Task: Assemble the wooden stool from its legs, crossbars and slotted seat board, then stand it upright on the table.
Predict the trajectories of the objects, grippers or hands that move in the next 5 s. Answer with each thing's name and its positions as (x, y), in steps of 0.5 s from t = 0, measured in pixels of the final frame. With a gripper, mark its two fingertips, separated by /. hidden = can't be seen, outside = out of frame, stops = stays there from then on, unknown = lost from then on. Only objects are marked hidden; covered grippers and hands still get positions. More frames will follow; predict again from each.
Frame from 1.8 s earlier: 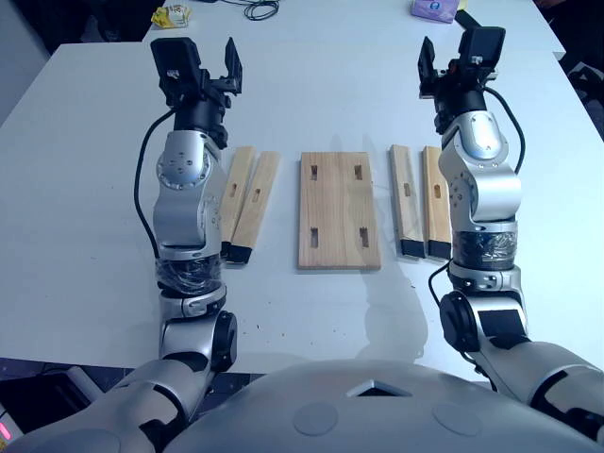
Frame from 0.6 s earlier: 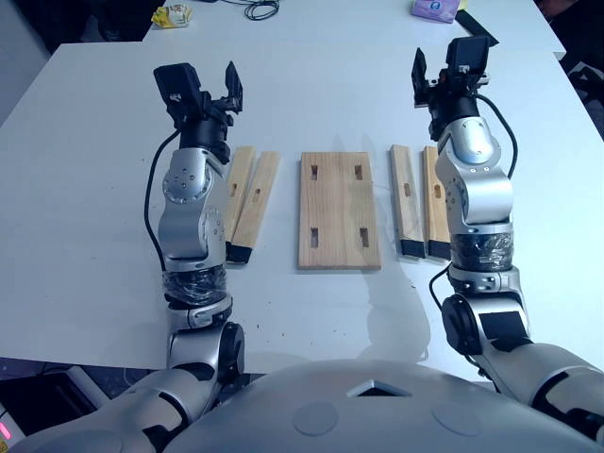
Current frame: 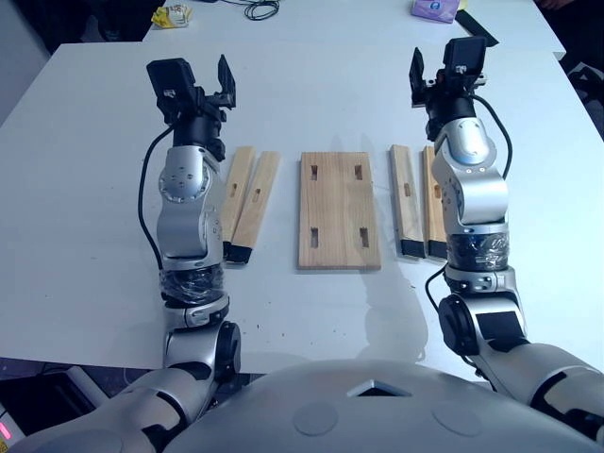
short plain wooden crossbar: hidden (197, 193) (197, 193) (197, 193) (197, 193) (209, 161) (240, 79) (280, 56) (301, 67) (305, 72) (318, 76)
left gripper: (178, 59)/(223, 54) (137, 109)/(178, 108) (162, 168)/(200, 170) (172, 177)/(201, 178) (181, 186)/(202, 187) (199, 160)/(215, 162) (228, 80)/(249, 88) (269, 55)/(290, 68) (291, 65)/(311, 78) (294, 68)/(315, 81) (292, 75)/(312, 87)
right gripper: (416, 47)/(461, 44) (414, 52)/(460, 48) (415, 57)/(461, 53) (421, 58)/(466, 55) (428, 60)/(472, 57) (404, 53)/(440, 52) (336, 33)/(352, 37) (296, 33)/(305, 38) (292, 35)/(301, 42) (298, 34)/(305, 41) (313, 38)/(320, 44)

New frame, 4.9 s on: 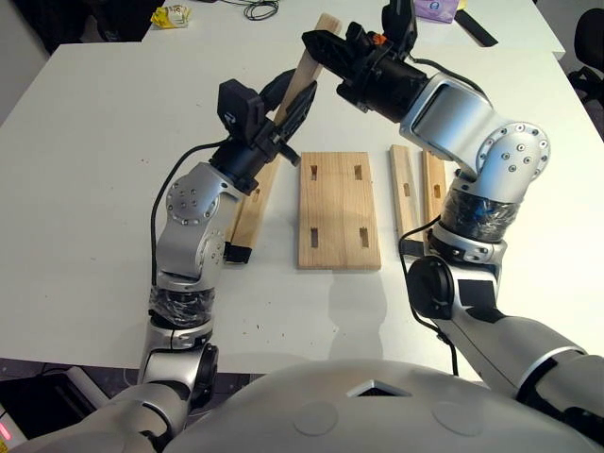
short plain wooden crossbar: (307, 75) (361, 79) (416, 84) (465, 100) (464, 130) (452, 151) stops
left gripper: (296, 69)/(316, 81) (273, 98)/(296, 110) (249, 128)/(275, 139) (221, 138)/(249, 141) (204, 146)/(233, 144) (198, 148)/(227, 147) stops
right gripper: (302, 36)/(309, 42) (357, 46)/(368, 48) (413, 56)/(427, 54) (460, 83)/(466, 73) (456, 111)/(460, 103) (445, 129)/(449, 122) (442, 133)/(445, 125) (441, 132)/(445, 125) (440, 133)/(445, 125) (439, 133)/(445, 125) (445, 134)/(454, 128)

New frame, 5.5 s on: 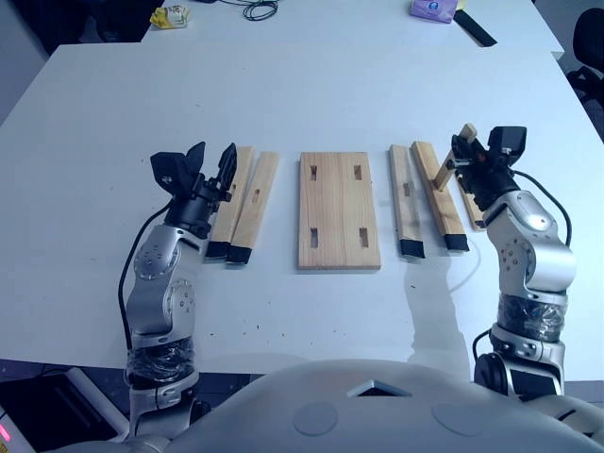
short plain wooden crossbar: (456, 158) (467, 167) stops
left gripper: (204, 142)/(234, 143) (205, 133)/(234, 136) (207, 131)/(236, 134) (208, 133)/(237, 136) (211, 137)/(239, 140) (217, 143)/(245, 145) (222, 148)/(249, 150) (223, 153)/(250, 155) (220, 146)/(247, 147) (211, 148)/(240, 148) (202, 164)/(230, 160)
right gripper: (454, 136)/(469, 133) (467, 146)/(483, 145) (469, 147)/(484, 146) (456, 167)/(479, 165) (449, 161)/(478, 159) (451, 115)/(482, 112) (472, 52)/(510, 50) (485, 61)/(523, 58) (451, 41)/(489, 39) (450, 37)/(488, 30) (470, 98)/(499, 80)

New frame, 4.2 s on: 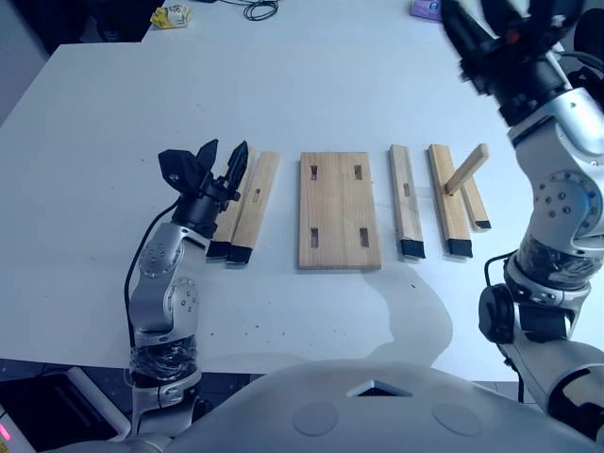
short plain wooden crossbar: (467, 169) (466, 169) (465, 169) (464, 169) (464, 169) (470, 169) (484, 140) (497, 110) (511, 81) (431, 33) (406, 31)
golden wooden leg with black tip: (450, 200) (450, 200) (450, 200) (450, 200) (450, 200) (446, 198) (453, 169) (460, 140) (466, 111) (373, 75) (340, 75)
left gripper: (217, 139)/(245, 141) (208, 154)/(236, 153) (198, 170)/(226, 165) (190, 180)/(218, 174) (192, 178)/(220, 174) (198, 163)/(227, 162) (201, 148)/(230, 148) (204, 132)/(233, 133) (208, 117)/(236, 118) (273, 70)/(289, 62) (297, 65)/(310, 55)
right gripper: (439, 0)/(481, 0) (458, 61)/(492, 50) (477, 123)/(503, 99) (475, 203)/(492, 176) (438, 226)/(467, 214) (430, 222)/(459, 216) (437, 191)/(466, 187) (444, 161)/(473, 159) (451, 130)/(480, 130) (379, 108)/(397, 104) (356, 116)/(373, 108)

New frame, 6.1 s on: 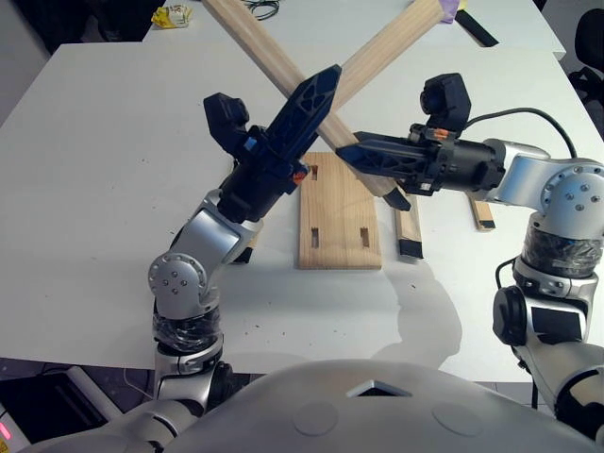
short plain wooden crossbar: (382, 51) (374, 53) (366, 61) (342, 79) (342, 162) (353, 180) (357, 192) (347, 187) (353, 184) (363, 192) (379, 203)
golden wooden leg with black tip: (302, 93) (295, 97) (298, 106) (277, 111) (283, 165) (295, 185) (301, 193) (290, 187) (299, 184) (310, 195) (320, 207)
left gripper: (326, 77)/(340, 65) (318, 76)/(329, 64) (317, 85)/(327, 74) (300, 95)/(310, 91) (310, 156)/(323, 175) (320, 174)/(334, 199) (326, 182)/(337, 210) (315, 177)/(327, 205) (322, 173)/(332, 202) (333, 182)/(342, 210) (347, 194)/(357, 223)
right gripper: (335, 151)/(354, 134) (331, 153)/(348, 136) (330, 153)/(340, 133) (351, 146)/(353, 133) (391, 110)/(400, 97) (408, 82)/(418, 68) (408, 80)/(418, 66) (404, 84)/(414, 69) (402, 85)/(410, 71) (401, 80)/(410, 66) (400, 76)/(409, 63)

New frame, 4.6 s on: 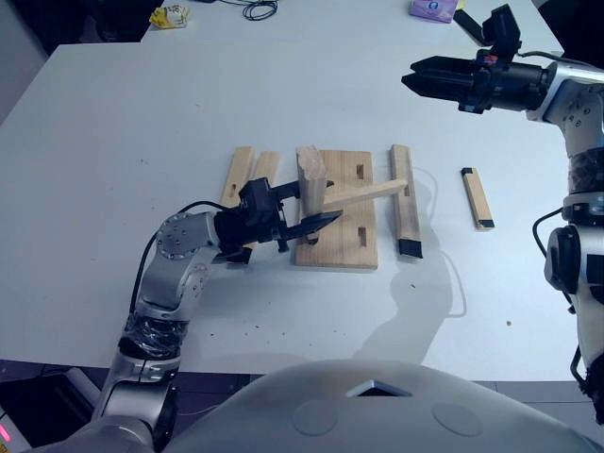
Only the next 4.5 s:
short plain wooden crossbar: (364, 193) (378, 203) (369, 204) (361, 204) (328, 204) (317, 210) (324, 224) (324, 227) (323, 214) (328, 204)
golden wooden leg with black tip: (311, 196) (319, 208) (311, 220) (303, 232) (268, 238) (249, 232) (251, 234) (251, 230) (252, 227) (260, 219)
greyish wooden leg with black tip: (407, 201) (408, 201) (412, 198) (417, 196) stops
slotted wooden seat board: (337, 210) (347, 215) (343, 214) (338, 214) (326, 213) (322, 219) (321, 222) (321, 223) (320, 218) (330, 214)
left gripper: (334, 183)/(343, 211) (346, 195)/(357, 224) (338, 203)/(351, 230) (330, 211)/(346, 236) (299, 214)/(316, 239) (287, 213)/(300, 240) (292, 219)/(299, 249) (293, 219)/(297, 250) (291, 213)/(300, 242) (297, 203)/(307, 230)
right gripper: (401, 79)/(410, 65) (400, 77)/(409, 64) (399, 85)/(408, 73) (398, 93)/(406, 82) (394, 119)/(402, 103) (374, 200)/(376, 166) (348, 225)/(348, 191) (337, 235)/(343, 203) (339, 234)/(346, 206) (341, 236)/(350, 206)

